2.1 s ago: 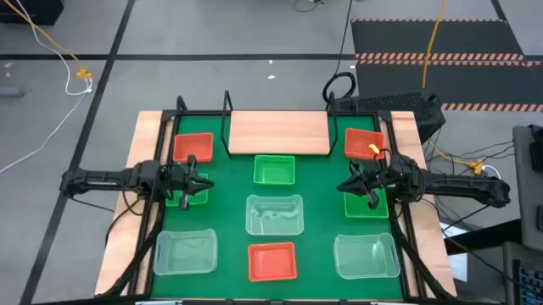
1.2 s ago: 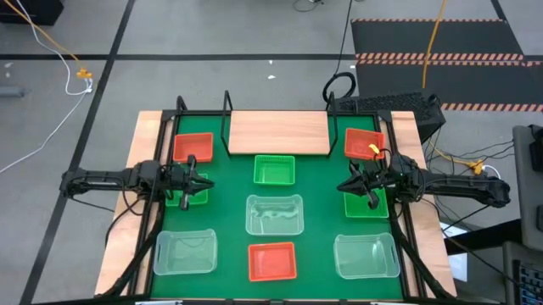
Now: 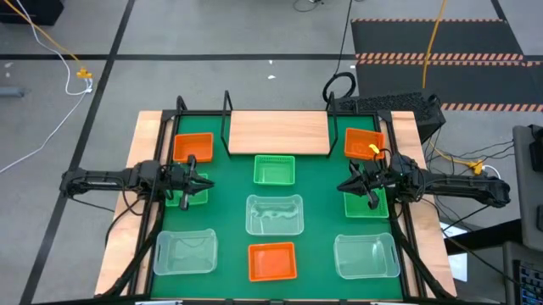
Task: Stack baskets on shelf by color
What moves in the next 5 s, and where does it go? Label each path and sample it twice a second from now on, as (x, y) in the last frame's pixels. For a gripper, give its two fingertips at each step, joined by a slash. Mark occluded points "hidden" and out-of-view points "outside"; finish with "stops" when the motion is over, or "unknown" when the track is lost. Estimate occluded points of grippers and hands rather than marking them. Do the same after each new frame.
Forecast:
robot's left gripper: (214, 184)/(214, 186) (214, 184)/(214, 186) (214, 184)/(214, 186) (210, 178)/(210, 180) (206, 172)/(206, 174) (205, 164)/(205, 167) stops
robot's right gripper: (336, 190)/(336, 189) (337, 181)/(337, 180) (340, 155)/(340, 154) (334, 139)/(336, 135) (360, 148)/(365, 142) (359, 154)/(362, 148) (354, 151)/(358, 146) (358, 153)/(361, 147) stops

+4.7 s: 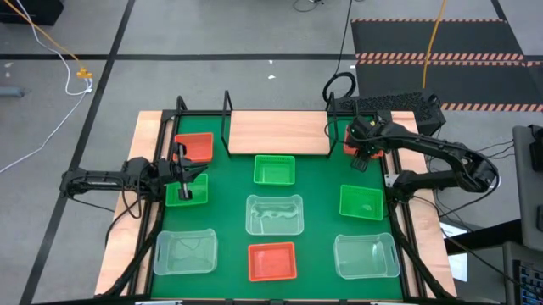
red plastic basket: (364, 141) (364, 140) (372, 134) (354, 105) (313, 95) (306, 106) (309, 119) (312, 132) (307, 131) (303, 128) (303, 125)
robot's right gripper: (359, 152)/(361, 147) (360, 149)/(360, 149) (366, 136)/(367, 136) (355, 109)/(355, 109) (315, 101)/(316, 101) (279, 101)/(279, 101) (289, 117)/(290, 116) (301, 130)/(302, 130) (293, 126)/(294, 126) (293, 124)/(297, 122) (299, 138)/(299, 132)

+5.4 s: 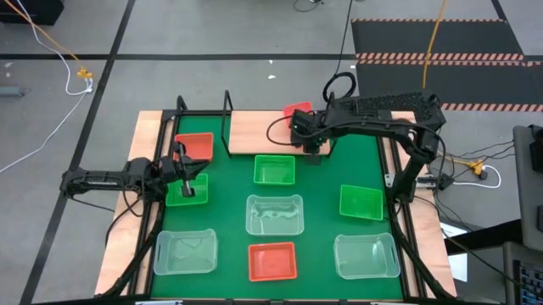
red plastic basket: (301, 122) (297, 119) (298, 121) (298, 119) (305, 122) (312, 125) (313, 127) stops
robot's right gripper: (305, 146)/(305, 141) (301, 134)/(301, 129) (302, 132)/(302, 127) (304, 134)/(304, 129) (309, 135)/(309, 134) (312, 142)/(312, 141) (312, 145)/(312, 141) (312, 140)/(313, 135) (308, 141)/(309, 136) (309, 148)/(310, 142) (311, 145)/(311, 143)

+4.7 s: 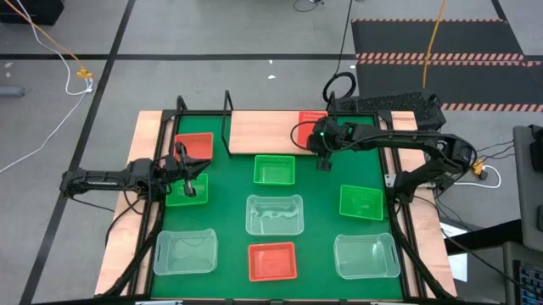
red plastic basket: (272, 261) (272, 261) (272, 261) (272, 261) (272, 261) (272, 261) (274, 258) (268, 247) (300, 100) (310, 110) (311, 116)
robot's left gripper: (210, 161)/(211, 163) (210, 161)/(211, 163) (211, 162)/(211, 164) (216, 174)/(216, 176) (219, 182)/(219, 184) (221, 187)/(221, 188) (221, 182)/(221, 185) stops
robot's right gripper: (311, 148)/(311, 144) (312, 144)/(312, 142) (310, 141)/(310, 133) (291, 192)/(287, 182) (302, 238)/(296, 232) (298, 258)/(290, 256) (294, 259)/(293, 259) (295, 254)/(294, 254) (307, 122)/(307, 122) (310, 121)/(310, 121) (312, 131)/(312, 131)

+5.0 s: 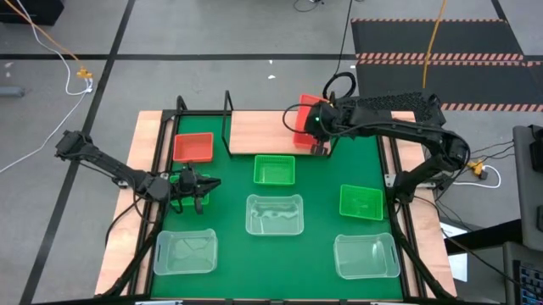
red plastic basket: (311, 116) (315, 120) (313, 123) (312, 127) (313, 131) (312, 136) (313, 136) (313, 136) (312, 132) stops
robot's left gripper: (221, 181)/(221, 183) (221, 181)/(221, 183) (221, 181)/(221, 183) (221, 180)/(221, 181) (221, 180)/(221, 182) (221, 180)/(221, 182) (221, 180)/(221, 182) (221, 181)/(221, 183) (221, 179)/(221, 181) (220, 177)/(221, 179) (212, 169)/(213, 171)
robot's right gripper: (312, 131)/(312, 131) (315, 136)/(315, 135) (315, 124)/(315, 124) (315, 141)/(315, 141) (317, 144)/(317, 144) (314, 146)/(315, 142) (307, 149)/(307, 140) (312, 165)/(312, 161) (312, 151)/(312, 149) (300, 148)/(301, 145) (255, 152)/(256, 140)

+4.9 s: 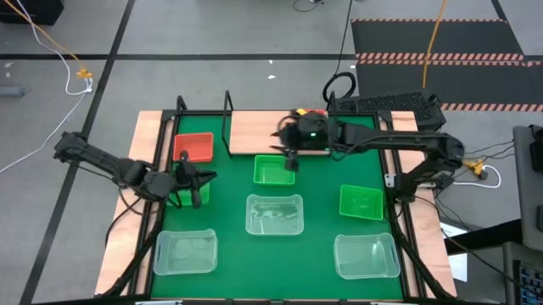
red plastic basket: (193, 147) (193, 147) (193, 147) (193, 147) (193, 147) (193, 147) (193, 147) (191, 152) (189, 156) (187, 161) (198, 162)
robot's left gripper: (216, 173)/(217, 175) (201, 150)/(202, 152) (198, 141)/(199, 143) (195, 135)/(197, 137) (195, 135)/(197, 136) (199, 143)/(201, 144) (201, 152)/(206, 155) (203, 155)/(209, 161) (205, 160)/(206, 162) (205, 159)/(205, 159) (201, 145)/(201, 145)
robot's right gripper: (268, 146)/(270, 136) (220, 164)/(221, 152) (201, 164)/(201, 153) (208, 161)/(208, 150) (204, 166)/(203, 155) (220, 152)/(219, 140) (286, 141)/(288, 129) (299, 148)/(301, 136) (299, 152)/(300, 139) (298, 152)/(300, 140) (298, 162)/(298, 149)

